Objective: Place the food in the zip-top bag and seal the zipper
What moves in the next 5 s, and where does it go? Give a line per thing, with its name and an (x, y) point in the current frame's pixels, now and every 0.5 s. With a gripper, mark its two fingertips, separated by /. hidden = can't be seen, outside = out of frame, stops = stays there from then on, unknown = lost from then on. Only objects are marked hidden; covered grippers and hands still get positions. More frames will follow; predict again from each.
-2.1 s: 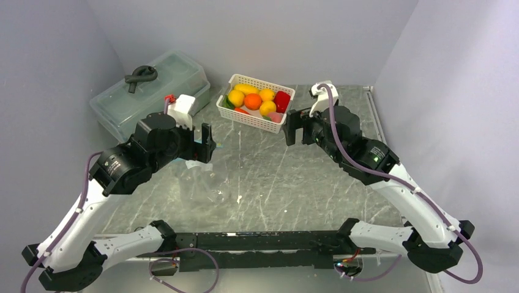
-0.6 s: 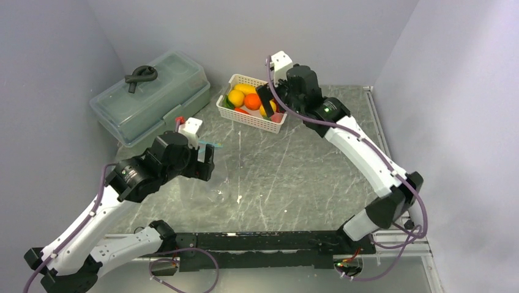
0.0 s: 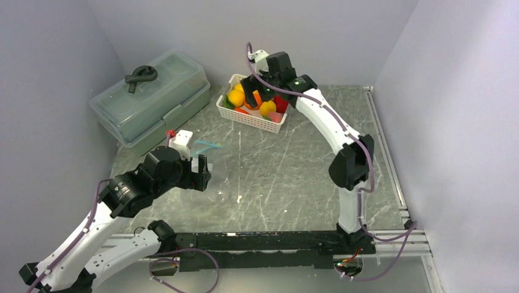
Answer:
white plastic basket of toy food: (255, 103) (255, 103) (255, 103) (255, 103) (259, 106) (268, 113) (277, 119) (293, 132) (307, 144) (311, 146) (311, 146)
yellow pear: (268, 108) (268, 108) (268, 108) (268, 108) (271, 112) (278, 119) (285, 127) (298, 142) (309, 156) stops
robot's right gripper: (246, 102)/(264, 90) (243, 116)/(257, 106) (243, 119)/(257, 110) (245, 121)/(254, 114) (248, 120)/(251, 118) (252, 121)/(252, 120) (262, 123)/(262, 123) (275, 136)/(276, 136) (286, 149)/(287, 148) (285, 151)/(286, 151) (282, 148)/(291, 147)

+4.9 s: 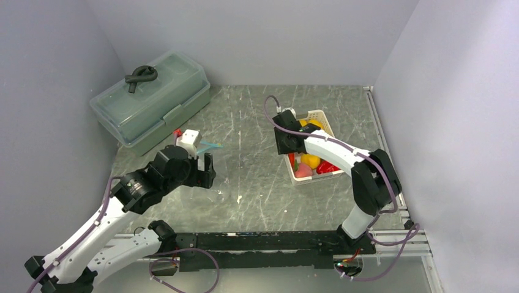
clear zip-top bag with blue zipper: (202, 172) (202, 172) (202, 172) (202, 172) (202, 172) (202, 172) (203, 173) (208, 174) (217, 172) (228, 172) (240, 172)
robot's left gripper: (190, 168)/(215, 173) (183, 165)/(209, 169) (165, 167)/(192, 165) (155, 169)/(183, 164) (151, 174)/(177, 168) (150, 179)/(176, 173) (152, 180)/(177, 175) (153, 180)/(178, 175) (164, 173)/(190, 168) (178, 166)/(202, 162) (182, 154)/(205, 149)
robot's right gripper: (282, 150)/(290, 149) (269, 140)/(284, 136) (247, 147)/(262, 141) (216, 155)/(233, 148) (196, 162)/(215, 155) (186, 173)/(206, 165) (191, 176)/(207, 169) (204, 175)/(204, 175) (221, 173)/(221, 173) (238, 175)/(238, 174) (254, 177)/(254, 177)

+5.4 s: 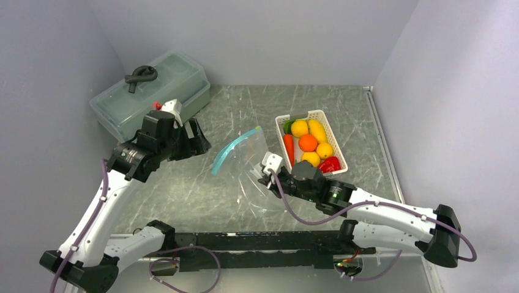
clear zip-top bag with blue zipper: (248, 172) (245, 172) (243, 172) (245, 171) (244, 170) (229, 161) (214, 158) (210, 156) (208, 155) stops
robot's left gripper: (188, 151)/(210, 145) (200, 153)/(219, 149) (207, 157)/(223, 155) (212, 160)/(222, 158) (219, 160)/(219, 160) (215, 155)/(215, 155) (203, 149)/(203, 149) (187, 145)/(187, 145) (189, 144)/(189, 144) (192, 145)/(192, 145) (193, 146)/(193, 146)
robot's right gripper: (258, 180)/(258, 179) (255, 182)/(255, 181) (253, 183)/(253, 183) (256, 181)/(256, 181) (257, 181)/(257, 181) (257, 184)/(261, 169) (256, 172)/(267, 153) (266, 147)/(284, 134) (291, 138)/(311, 134) (300, 135)/(319, 135) (299, 136)/(318, 136)

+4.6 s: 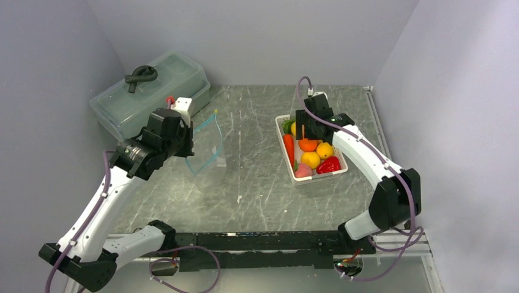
orange fruit: (308, 143) (308, 143) (307, 143) (307, 143) (308, 136) (300, 124) (276, 120) (252, 127) (230, 131) (213, 131) (211, 142)
robot's right gripper: (301, 135)/(320, 135) (299, 137)/(318, 137) (297, 140)/(317, 140) (299, 143)/(316, 142) (301, 133)/(319, 133) (295, 121)/(313, 121) (270, 118)/(288, 114) (248, 129)/(264, 120) (227, 140)/(241, 126) (209, 139)/(223, 124) (207, 149)/(221, 134)

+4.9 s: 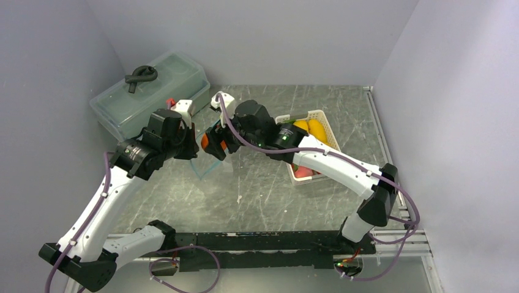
orange fruit: (211, 142) (216, 141) (215, 162) (214, 184) (209, 183) stops
yellow pear: hidden hidden hidden hidden (311, 159) (311, 159) (311, 159) (311, 159) (310, 158) (310, 154) (307, 142)
robot's right gripper: (206, 149)/(220, 134) (210, 146)/(226, 130) (210, 144)/(229, 126) (235, 133)/(257, 118) (280, 133)/(304, 127) (298, 148)/(320, 145) (299, 151)/(319, 151) (300, 153)/(320, 153) (300, 159)/(320, 159) (300, 157)/(318, 157) (301, 142)/(319, 143)

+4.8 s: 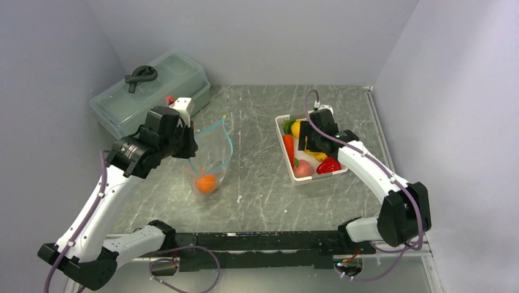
yellow pear: (312, 146) (295, 132) (273, 133) (247, 140) (227, 142) (222, 141) (221, 141) (220, 141) (219, 158) (219, 168) (219, 169)
robot's right gripper: (302, 145)/(320, 146) (292, 135)/(309, 133) (273, 141)/(285, 132) (245, 150)/(253, 135) (225, 152)/(234, 138) (216, 155)/(230, 145) (212, 148)/(228, 141) (213, 144)/(230, 138) (210, 141)/(231, 134) (222, 140)/(242, 131) (235, 150)/(253, 142)

